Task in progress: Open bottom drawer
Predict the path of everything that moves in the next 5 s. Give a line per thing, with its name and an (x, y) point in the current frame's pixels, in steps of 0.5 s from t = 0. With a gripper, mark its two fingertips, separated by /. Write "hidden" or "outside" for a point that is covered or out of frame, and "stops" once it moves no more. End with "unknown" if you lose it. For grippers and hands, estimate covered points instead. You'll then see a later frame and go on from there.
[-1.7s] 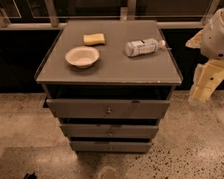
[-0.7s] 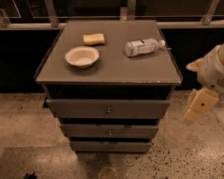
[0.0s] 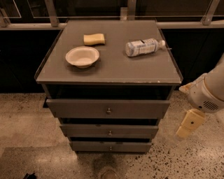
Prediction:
robot gripper with yellow fingers: (178, 138)/(179, 89) (172, 146)/(179, 99) (165, 154)/(179, 108) (160, 162)/(178, 118) (155, 168)/(176, 126) (148, 176)/(172, 139) (140, 176)/(163, 149) (138, 172)/(155, 154) (141, 169)/(150, 157) (143, 165)/(145, 160) (143, 162)/(142, 159)

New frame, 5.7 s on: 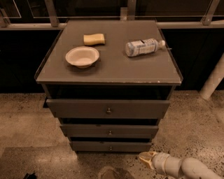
robot gripper with yellow fingers: (139, 158)/(139, 155) (137, 157)/(137, 154) (134, 156)/(134, 153) (133, 155)/(133, 153) (132, 155)/(132, 152) (131, 150)/(132, 148) (132, 146)/(133, 144) (133, 143)/(135, 140) (135, 141)/(137, 139) stops

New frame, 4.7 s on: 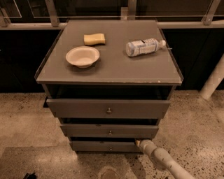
gray drawer with round metal knob: (111, 144) (111, 145) (111, 145) (111, 146) (111, 148) (111, 149) (110, 150) (110, 150) (110, 153) (110, 155) (110, 157)
robot gripper with yellow fingers: (135, 141)/(137, 139) (135, 142)/(136, 140) (135, 142)/(136, 140) (133, 143)/(133, 141) (132, 144)/(133, 142) (132, 145)/(133, 143) (132, 146)/(133, 144) (131, 148)/(132, 146) (131, 152)/(131, 149) (131, 156)/(131, 154) (131, 160)/(132, 158)

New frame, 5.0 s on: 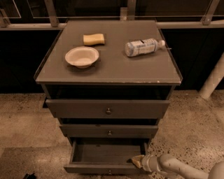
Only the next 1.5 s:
robot gripper with yellow fingers: (131, 160)/(132, 158) (132, 162)/(133, 160) (135, 162)/(135, 159) (137, 161)/(137, 159)

